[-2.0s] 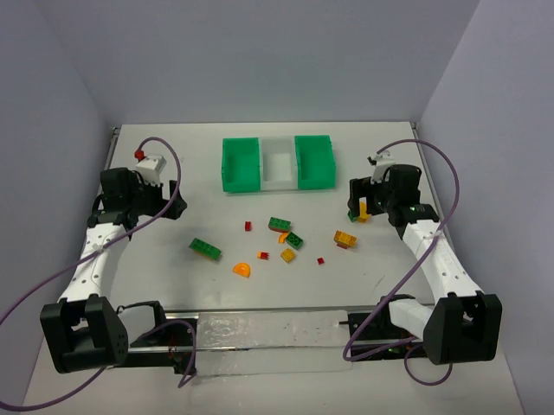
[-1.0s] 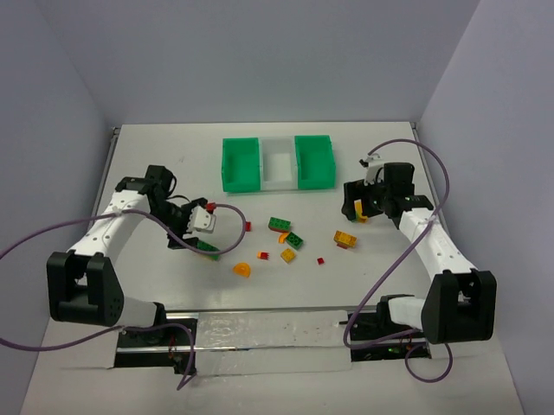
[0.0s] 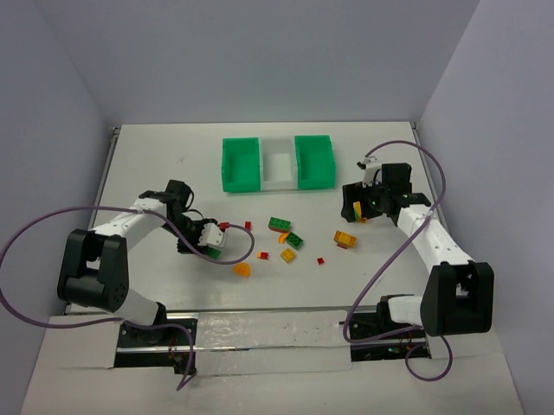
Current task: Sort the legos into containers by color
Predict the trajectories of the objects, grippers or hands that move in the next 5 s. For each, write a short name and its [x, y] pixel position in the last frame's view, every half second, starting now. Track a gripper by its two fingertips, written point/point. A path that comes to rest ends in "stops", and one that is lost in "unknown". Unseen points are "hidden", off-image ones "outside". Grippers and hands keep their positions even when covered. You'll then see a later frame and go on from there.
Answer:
green square brick: [198, 246] [202, 244] [231, 215] [239, 209] [242, 212] [242, 213] [229, 197] [244, 164] [240, 170] hidden hidden
green square brick: [212, 252] [215, 248] [241, 205] [246, 194] [249, 197] [253, 200] [266, 205] [303, 184] [306, 187] [294, 192] [277, 206]
yellow rectangular brick: [205, 252] [208, 249] [241, 212] [249, 204] [252, 207] [256, 212] [267, 218] [305, 195] [307, 198] [296, 203] [279, 219]
robot's left gripper: [208, 241]/[203, 255] [208, 242]/[205, 251] [236, 204]/[237, 211] [243, 197]/[244, 200] [248, 203]/[248, 205] [249, 205]/[249, 208] [234, 186]/[235, 189] [244, 153]/[250, 157] [233, 161]/[247, 166] [251, 151]/[260, 163] [267, 192]/[265, 207]
robot's right gripper: [342, 214]/[367, 207] [340, 211]/[364, 204] [304, 198]/[319, 184] [267, 215]/[274, 203] [255, 208]/[258, 199] [253, 207]/[254, 203] [266, 213]/[268, 209] [303, 192]/[308, 189] [306, 193]/[312, 191] [299, 197]/[304, 192] [277, 217]/[280, 210]

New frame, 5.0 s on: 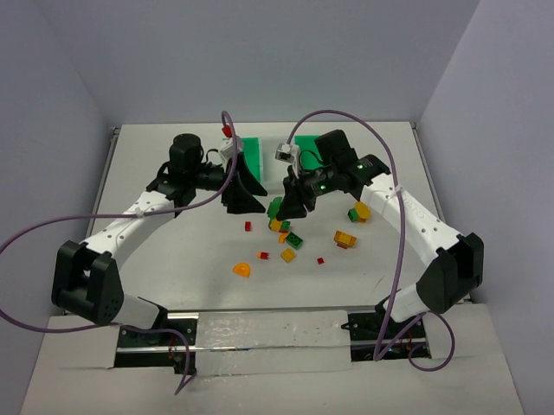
green square brick: [275, 207] [273, 207] [269, 204] [242, 163] [236, 157] [245, 160] stops
yellow rectangular brick: [278, 220] [276, 220] [277, 218] [306, 197] [321, 158] [322, 158] [317, 165] [308, 165] stops
robot's left gripper: [268, 194]/[266, 209] [272, 204]/[271, 212] [269, 203]/[268, 208] [241, 155]/[245, 159] [230, 150]/[238, 154] [231, 150]/[248, 162] [227, 217]/[231, 240] [235, 248]/[233, 272] [237, 258]/[233, 281] [242, 263]/[240, 278] [239, 264]/[238, 276]
robot's right gripper: [277, 217]/[279, 210] [274, 219]/[276, 211] [274, 218]/[276, 210] [307, 194]/[312, 189] [319, 152]/[328, 148] [318, 155]/[327, 152] [308, 159]/[328, 151] [308, 144]/[333, 135] [318, 157]/[343, 148] [318, 158]/[342, 150] [318, 161]/[342, 153]

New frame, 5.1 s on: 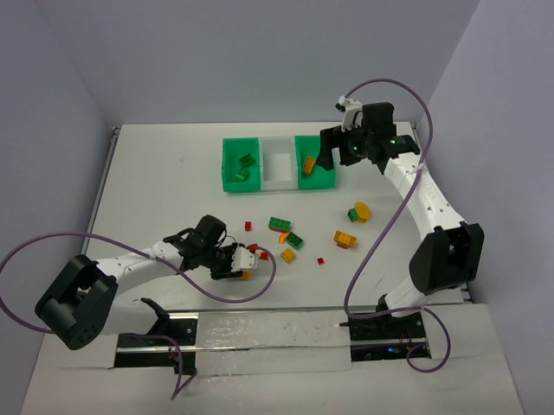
orange-yellow half-round brick: [243, 273] [245, 272] [246, 264] hidden hidden hidden [294, 177] [307, 167] [323, 152] [321, 173] [320, 175]
robot's left gripper: [238, 264]/[237, 276] [237, 269]/[237, 271] [238, 262]/[238, 265] [243, 229]/[244, 232] [246, 218]/[247, 221] [251, 215]/[252, 218] [242, 203]/[253, 230] [227, 180]/[247, 201] [206, 172]/[232, 182] [201, 171]/[228, 180] [202, 171]/[228, 180]
robot's right gripper: [318, 162]/[342, 154] [316, 164]/[340, 156] [303, 189]/[321, 186] [277, 208]/[289, 208] [260, 217]/[267, 222] [257, 215]/[259, 217] [269, 207]/[270, 207] [325, 136]/[327, 135] [319, 154]/[325, 152] [313, 160]/[333, 154] [345, 199]/[370, 192]

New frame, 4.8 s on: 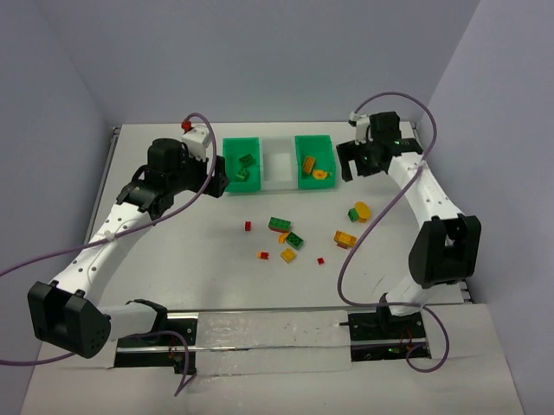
yellow oval brick: [362, 211] [362, 211] [360, 213] [349, 189] [315, 170] [287, 188] hidden hidden hidden [263, 239] [264, 239]
small green brick: [353, 215] [353, 215] [352, 215] [340, 190] [308, 179] [284, 200] hidden hidden hidden [256, 249] [256, 249]
robot's left gripper: [202, 171]/[228, 181] [202, 172]/[228, 182] [203, 176]/[229, 185] [212, 179]/[236, 189] [230, 163]/[249, 169] [247, 174]/[263, 178] [266, 189]/[281, 196] [273, 196]/[285, 202] [276, 200]/[281, 203] [264, 224]/[266, 232] [260, 235]/[259, 245]
robot's right gripper: [342, 177]/[367, 169] [343, 211]/[368, 204] [346, 219]/[367, 214] [338, 205]/[356, 204] [302, 180]/[318, 166] [283, 203]/[293, 180] [275, 214]/[282, 190] [274, 214]/[281, 190] [273, 218]/[283, 187] [290, 229]/[297, 195] [280, 248]/[279, 219]

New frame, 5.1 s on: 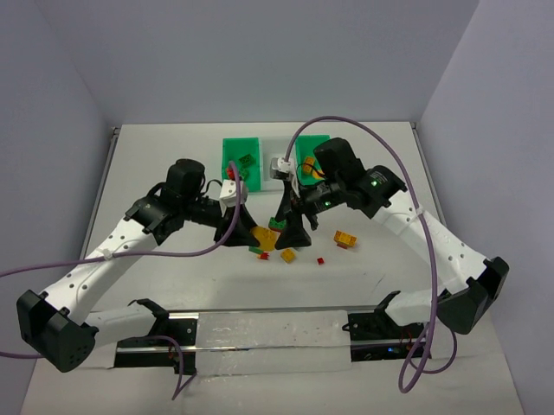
yellow oval brick: [264, 239] [268, 233] [269, 215] [269, 195] [267, 194] [266, 194] [270, 187] [300, 149] [313, 148] [317, 157] [319, 160]
small green brick: [256, 249] [261, 244] [261, 227] [261, 206] [258, 205] [258, 205] [257, 205] [246, 198] [234, 156] [235, 162] [237, 164]
robot's left gripper: [262, 233]/[260, 243] [266, 227]/[265, 237] [265, 219]/[264, 237] [251, 201]/[254, 217] [256, 198]/[256, 209] [260, 203]/[259, 208] [260, 205]/[260, 209] [248, 190]/[252, 194] [234, 154]/[242, 156] [232, 157]/[241, 159] [225, 139]/[245, 145]
robot's right gripper: [275, 245]/[275, 220] [267, 241]/[268, 222] [267, 234]/[267, 225] [269, 200]/[270, 193] [265, 198]/[265, 193] [263, 199]/[263, 195] [266, 195]/[267, 191] [296, 146]/[303, 144] [309, 155]/[318, 152] [308, 155]/[326, 150] [310, 150]/[333, 139]

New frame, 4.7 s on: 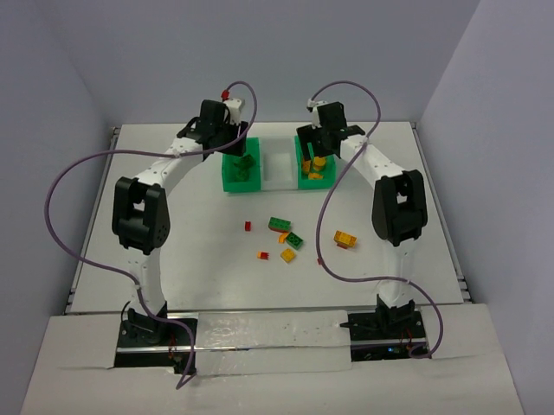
yellow brick with black stripes: [345, 239] [345, 239] [345, 239] [345, 240] [324, 221] [276, 206] [268, 204] [275, 200] [299, 176] [318, 159] [317, 159]
red square brick: [343, 245] [343, 245] [343, 245] [343, 245] [319, 225] [268, 209] [261, 208] [258, 209] [263, 177] [271, 151] [270, 164]
robot's left gripper: [228, 146]/[245, 150] [222, 146]/[243, 153] [223, 163]/[242, 172] [224, 166]/[242, 175] [232, 178]/[249, 191] [253, 190]/[259, 207] [261, 201]/[262, 211] [261, 204]/[262, 211] [247, 195]/[251, 200] [270, 143]/[277, 147] [265, 143]/[281, 152]
robot's right gripper: [305, 156]/[328, 149] [325, 180]/[345, 162] [336, 248]/[348, 228] [343, 245]/[347, 236] [325, 227]/[330, 219] [271, 206]/[272, 199] [267, 206]/[268, 201] [270, 206]/[270, 201] [302, 174]/[306, 170] [315, 157]/[323, 154] [307, 155]/[330, 147]

